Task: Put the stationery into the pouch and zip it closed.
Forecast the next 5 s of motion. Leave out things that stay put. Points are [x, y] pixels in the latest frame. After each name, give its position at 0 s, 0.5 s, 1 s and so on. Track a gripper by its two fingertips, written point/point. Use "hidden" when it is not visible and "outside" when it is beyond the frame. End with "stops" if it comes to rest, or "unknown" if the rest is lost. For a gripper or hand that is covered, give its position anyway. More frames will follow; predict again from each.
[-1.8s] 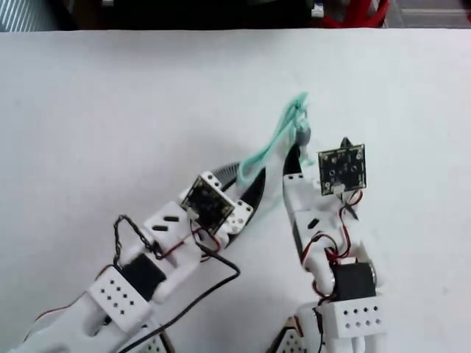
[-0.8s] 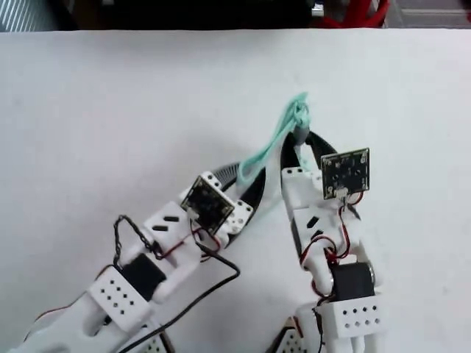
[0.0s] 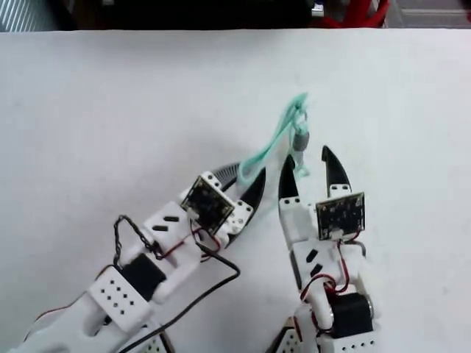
right gripper: [290, 154]/[325, 145] [281, 146]/[317, 135] [276, 138]/[309, 127] [276, 134]/[295, 129] [291, 139]/[307, 133] [249, 179]/[256, 174] [289, 150]/[320, 143] [297, 137]/[327, 131] [290, 134]/[313, 128] [283, 130]/[298, 125] [276, 149]/[286, 145]

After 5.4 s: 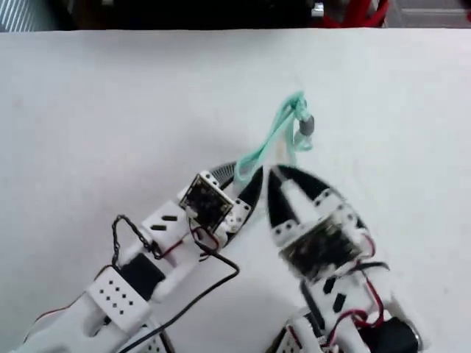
right gripper: [271, 169]/[277, 165] [293, 141]/[328, 131] [305, 123]/[342, 110] [308, 111]/[333, 98] [290, 114]/[304, 103] [247, 138]/[255, 131] [239, 157]/[248, 148] [231, 175]/[241, 166] [260, 149]/[282, 135] [289, 120]/[323, 102] [287, 119]/[320, 106]

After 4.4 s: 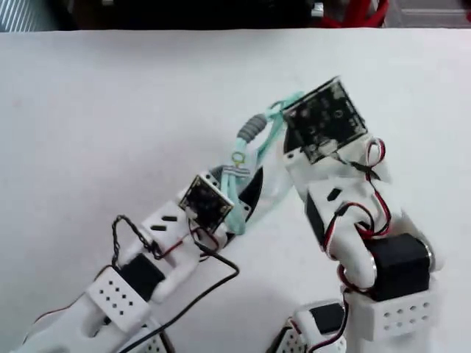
right gripper: [290, 120]/[324, 101] [287, 119]/[321, 105] [284, 118]/[318, 109] [281, 116]/[313, 108] [283, 115]/[306, 109] [286, 115]/[298, 110] [272, 121]/[284, 115] [261, 130]/[283, 118] [250, 139]/[282, 121] [260, 126]/[296, 111] [284, 98]/[320, 92]

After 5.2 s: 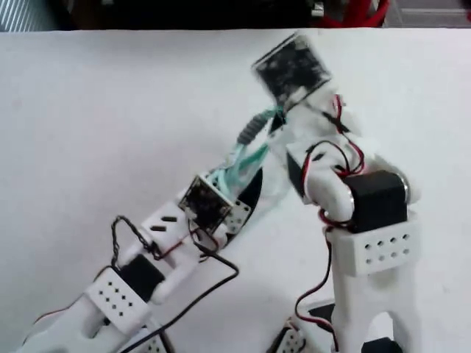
clear pouch with teal zipper: [266, 158] [266, 158] [294, 202] [298, 232] [231, 170] [208, 162] [210, 174] [212, 174] [216, 161] [237, 154] [245, 153]
left gripper: [258, 163]/[263, 167] [258, 163]/[263, 167] [286, 206]/[291, 212] [291, 230]/[295, 236] [225, 177]/[230, 181] [215, 174]/[220, 179] [226, 186]/[230, 192] [226, 186]/[230, 192] [225, 167]/[229, 172] [241, 158]/[246, 162] [245, 158]/[251, 161]
right gripper: [280, 110]/[311, 92] [259, 128]/[286, 96] [302, 96]/[338, 76] [329, 155]/[361, 134] [324, 153]/[358, 133] [277, 165]/[304, 146] [243, 177]/[264, 159] [243, 173]/[256, 161] [257, 140]/[266, 133] [256, 105]/[271, 99] [235, 97]/[254, 91]

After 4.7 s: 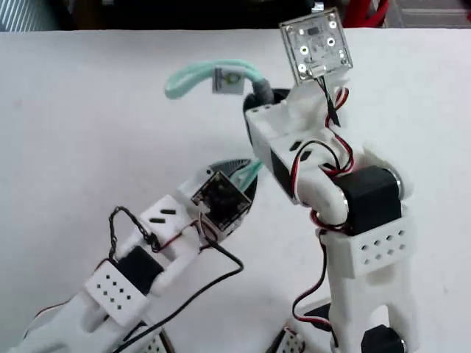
clear pouch with teal zipper: [249, 155] [241, 151] [233, 146] [238, 143] [246, 139] [254, 136] [260, 132] [260, 131] [276, 147] [288, 157] [262, 151]
left gripper: [252, 160]/[258, 163] [241, 156]/[247, 160] [230, 153]/[236, 157] [234, 147]/[240, 152] [242, 141]/[248, 146] [250, 135]/[256, 139] [256, 129]/[262, 134] [253, 125]/[259, 129] [266, 142]/[271, 147] [267, 160]/[272, 165] [240, 160]/[245, 165]
right gripper: [249, 94]/[268, 90] [226, 98]/[245, 91] [203, 103]/[222, 93] [202, 99]/[221, 89] [207, 93]/[224, 83] [212, 87]/[227, 78] [222, 80]/[237, 72] [222, 69]/[258, 49] [272, 44]/[339, 14] [376, 32]/[436, 14] [361, 70]/[413, 48]

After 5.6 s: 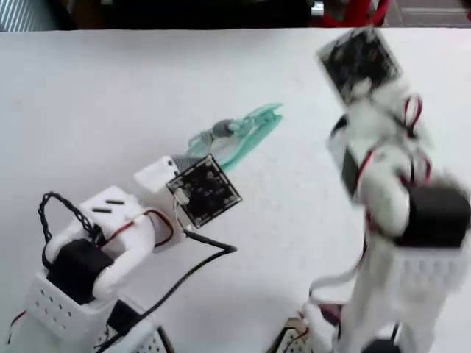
clear pouch with teal zipper: [230, 145] [239, 159] [234, 191] [221, 217] [215, 235] [222, 239] [225, 209] [226, 171] [225, 163] [225, 163] [231, 162]
left gripper: [208, 160]/[213, 165] [215, 170]/[220, 175] [211, 197]/[215, 204] [203, 216]/[207, 235] [203, 227]/[205, 265] [199, 221]/[215, 262] [179, 198]/[208, 237] [155, 171]/[197, 209] [178, 147]/[222, 168] [209, 129]/[252, 133] [221, 134]/[261, 130]
right gripper: [343, 116]/[386, 88] [308, 186]/[349, 162] [279, 206]/[328, 167] [260, 217]/[295, 182] [248, 221]/[261, 205] [248, 227]/[256, 215] [248, 209]/[257, 199] [248, 186]/[258, 177] stops

